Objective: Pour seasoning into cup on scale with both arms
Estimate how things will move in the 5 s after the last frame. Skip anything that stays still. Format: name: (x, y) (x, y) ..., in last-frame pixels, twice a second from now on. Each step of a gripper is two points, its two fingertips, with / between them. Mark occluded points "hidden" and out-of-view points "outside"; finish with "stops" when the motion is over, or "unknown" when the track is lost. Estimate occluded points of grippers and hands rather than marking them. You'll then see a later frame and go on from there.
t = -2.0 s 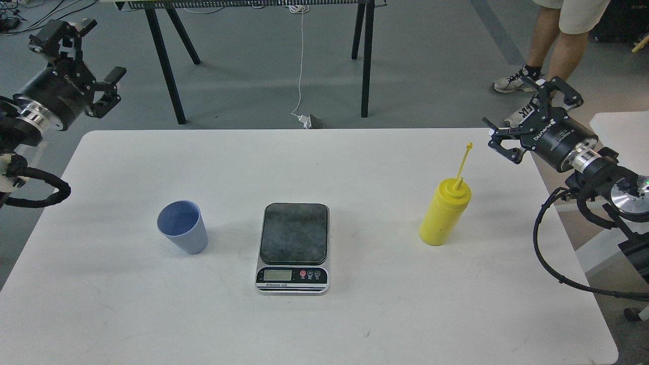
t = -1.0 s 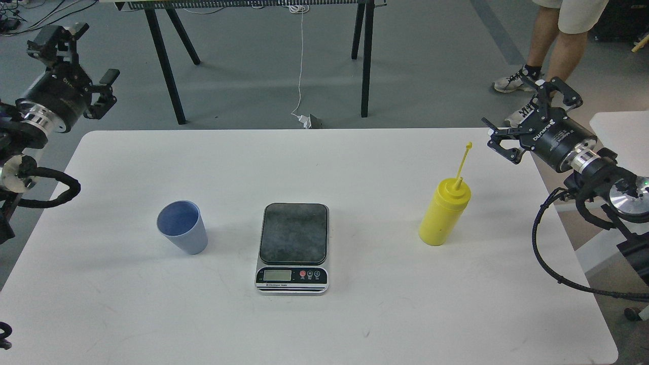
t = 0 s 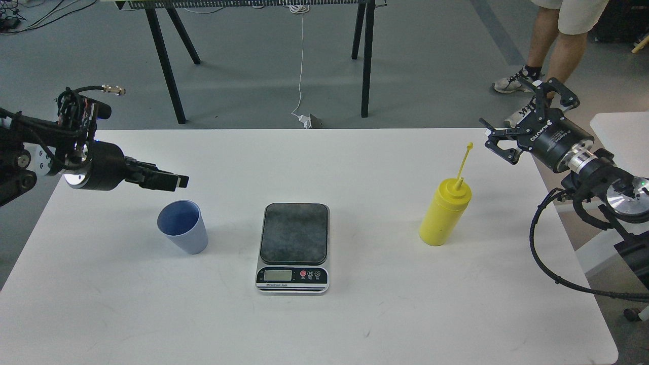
blue cup: (182, 227) (182, 227) (182, 227) (182, 227) (184, 227) (186, 228) (190, 228) (234, 154) (278, 192) (286, 211) (284, 214)
robot's left gripper: (186, 181)/(156, 168) (178, 216)/(149, 204) (179, 219)/(150, 208) (186, 217)/(161, 207) (187, 224)/(168, 216) (181, 222)/(175, 220) (180, 219)/(180, 219) (214, 139)/(214, 139) (282, 176)/(282, 176) (275, 200)/(275, 200) (271, 206)/(271, 205)

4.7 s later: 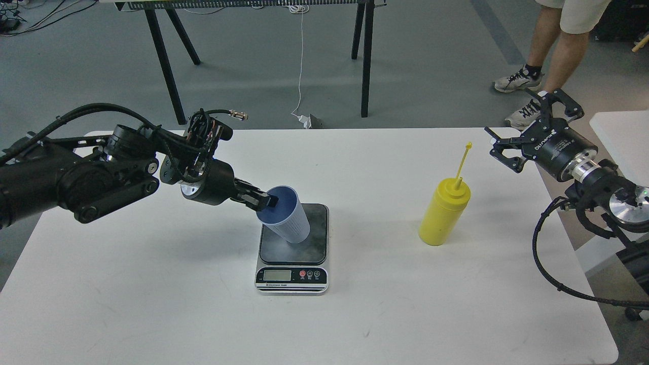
robot's left gripper: (274, 201)/(274, 201) (273, 207)/(269, 205) (278, 206)/(265, 198) (287, 182)/(260, 172) (242, 49)/(221, 70) (243, 60)/(226, 84) (250, 78)/(233, 101) (245, 83)/(228, 106) (243, 88)/(226, 111) (238, 89)/(221, 112) (232, 90)/(215, 113)
robot's right gripper: (526, 89)/(489, 124) (528, 89)/(491, 124) (529, 90)/(492, 125) (527, 91)/(490, 126) (540, 55)/(499, 91) (612, 96)/(565, 123) (567, 191)/(530, 212) (506, 211)/(475, 233) (489, 212)/(458, 234) (465, 213)/(436, 235) (459, 206)/(432, 227)

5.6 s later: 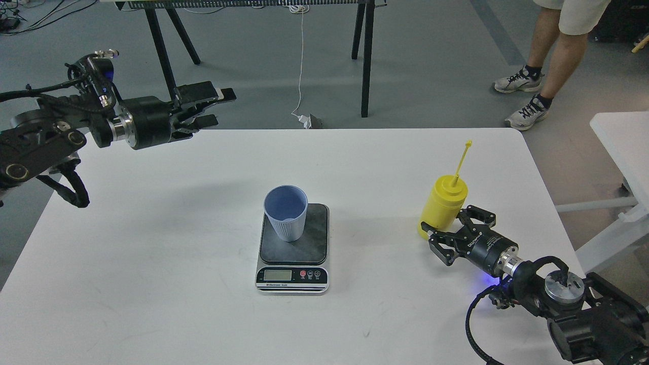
yellow squeeze bottle: (443, 207) (427, 128) (391, 90) (339, 109) (321, 114) (319, 121) (327, 125) (328, 117) (320, 85) (392, 38) (469, 63)
robot's left gripper: (232, 94)/(215, 117) (234, 95)/(217, 118) (225, 101)/(212, 128) (191, 106)/(180, 134) (182, 123)/(170, 151) (177, 125)/(165, 153) (179, 125)/(167, 153) (176, 127)/(164, 155) (176, 127)/(163, 155) (176, 124)/(163, 152) (181, 127)/(168, 154)
robot's right gripper: (433, 211)/(432, 212) (440, 120)/(439, 121) (378, 80)/(378, 81) (344, 89)/(345, 90) (324, 96)/(324, 97) (315, 107)/(316, 107) (327, 109)/(328, 109) (333, 107)/(334, 107) (322, 80)/(322, 81) (375, 26)/(374, 27) (480, 66)/(478, 67)

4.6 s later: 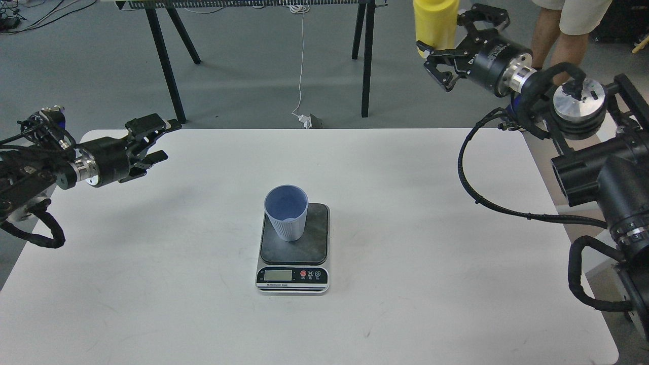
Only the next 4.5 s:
yellow squeeze bottle: (436, 22) (482, 80) (464, 150) (440, 198) (433, 210) (434, 215) stops
robot's left gripper: (176, 124)/(164, 152) (183, 128)/(170, 155) (187, 130)/(174, 157) (188, 129)/(175, 157) (188, 129)/(175, 157) (187, 131)/(174, 158) (187, 131)/(174, 158) (189, 131)/(175, 158) (186, 123)/(174, 151) (164, 80)/(161, 114)
robot's right gripper: (418, 20)/(417, 21) (483, 85)/(482, 86) (452, 153)/(451, 154) (428, 201)/(426, 203) (428, 207)/(416, 218) (440, 207)/(414, 229) (442, 207)/(414, 232) (464, 214)/(435, 243) (506, 159)/(476, 198) (491, 88)/(464, 132)

